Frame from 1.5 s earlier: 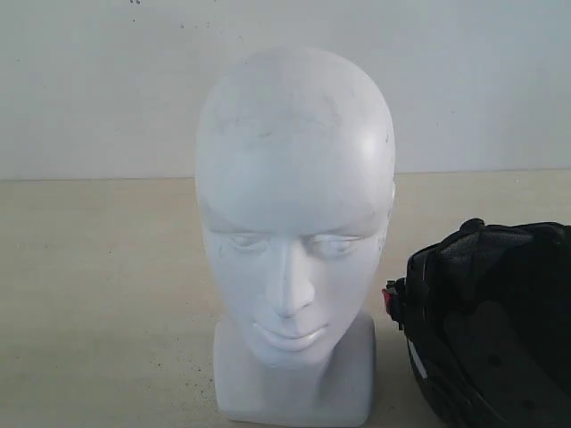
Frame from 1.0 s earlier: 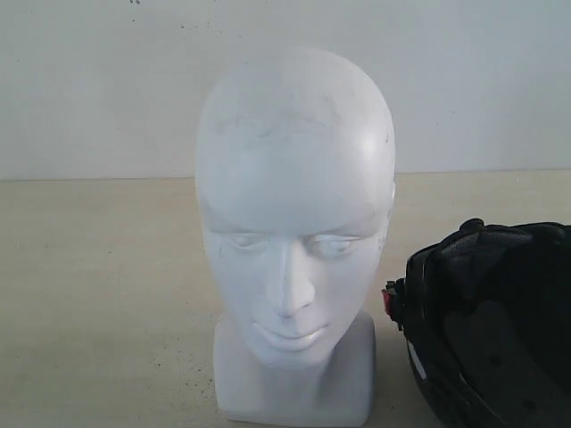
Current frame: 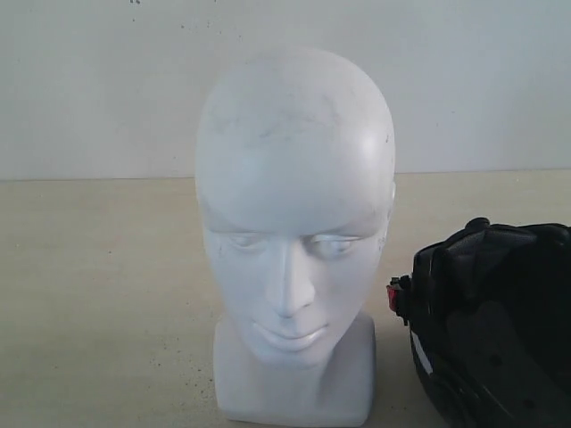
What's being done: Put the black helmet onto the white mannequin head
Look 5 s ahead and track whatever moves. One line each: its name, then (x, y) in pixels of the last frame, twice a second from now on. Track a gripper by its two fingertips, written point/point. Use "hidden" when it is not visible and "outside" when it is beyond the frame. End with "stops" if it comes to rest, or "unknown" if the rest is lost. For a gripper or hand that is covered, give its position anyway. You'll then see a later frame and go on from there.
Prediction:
black helmet with visor: (514, 332) (513, 332) (513, 332) (512, 332) (511, 332) (511, 333) (517, 332) (540, 302) (563, 195) (546, 103) hidden
right gripper: outside outside (477, 352)/(435, 410) (469, 341)/(431, 393) (459, 326)/(425, 373) (451, 318)/(425, 356) (471, 290)/(453, 317) (535, 254)/(519, 281) outside outside outside

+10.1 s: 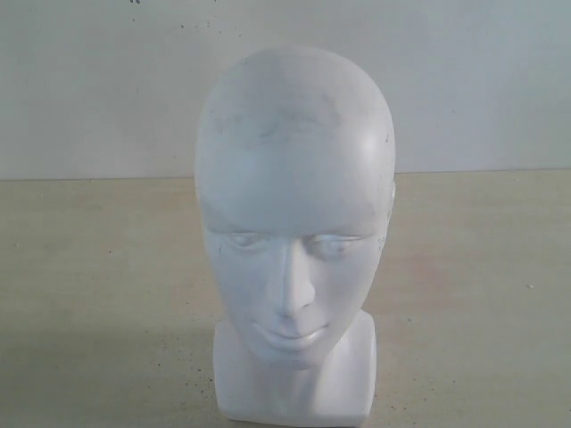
black helmet with visor: hidden hidden hidden hidden hidden hidden (94, 2) (146, 36) (165, 41) (169, 38) (190, 30)

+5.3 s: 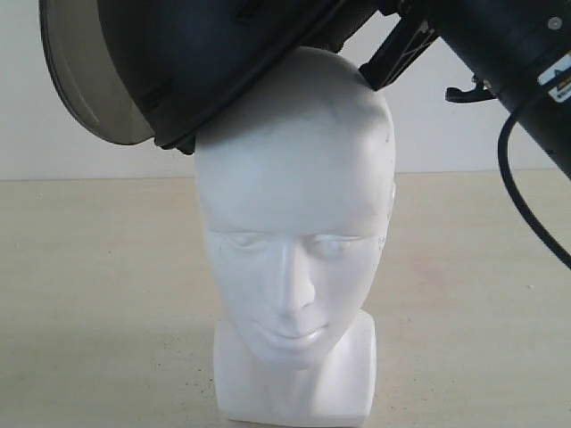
black helmet with visor: (205, 25) (206, 25) (221, 27) (233, 28) (246, 33) (262, 48) (268, 58) (271, 68) (272, 77) (278, 94) (285, 114)
right gripper: outside outside outside outside outside (414, 28)/(450, 0) (412, 59)/(449, 0) (411, 90)/(450, 12) (413, 120)/(451, 33) (415, 152)/(454, 69) (418, 183)/(458, 109)

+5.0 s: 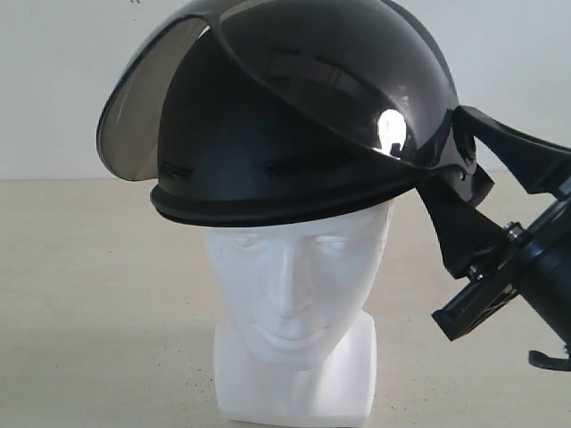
black helmet with visor: (285, 114) (272, 94) stops
right gripper: (418, 183)/(458, 109) (467, 172)/(477, 160) (462, 180)/(486, 151) outside outside outside outside outside outside outside outside

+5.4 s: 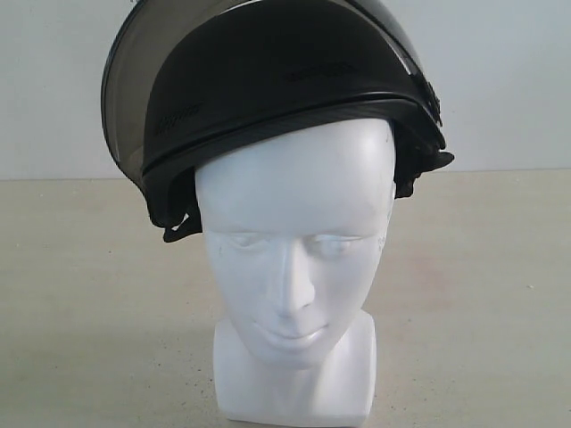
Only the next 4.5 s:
right gripper: outside outside outside outside (411, 4)/(412, 0) (385, 5)/(386, 0) (354, 11)/(355, 3) (343, 20)/(342, 11) (347, 16)/(346, 8) (355, 8)/(355, 2)
left gripper: outside outside outside (68, 13)/(69, 2) (105, 37)/(107, 23) (141, 58)/(143, 41) (161, 65)/(163, 47) (181, 72)/(183, 51) (193, 58)/(195, 37) (202, 39)/(204, 20)

